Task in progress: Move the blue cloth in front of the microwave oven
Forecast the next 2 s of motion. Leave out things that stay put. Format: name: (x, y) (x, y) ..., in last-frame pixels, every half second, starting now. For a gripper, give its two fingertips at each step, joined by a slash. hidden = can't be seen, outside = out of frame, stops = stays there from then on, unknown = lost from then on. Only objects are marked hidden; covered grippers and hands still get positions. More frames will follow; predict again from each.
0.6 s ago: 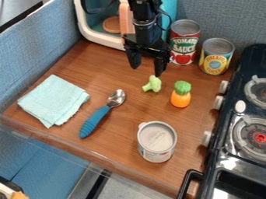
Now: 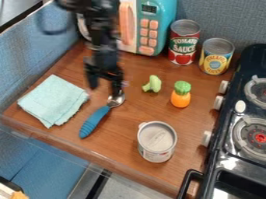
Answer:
light blue cloth: (53, 101) (53, 101) (55, 99) (71, 88) (92, 75)
black robot gripper: (93, 88)/(115, 96) (47, 94)/(67, 104) (43, 97)/(61, 108) (61, 88)/(79, 97) (84, 74)/(103, 82)

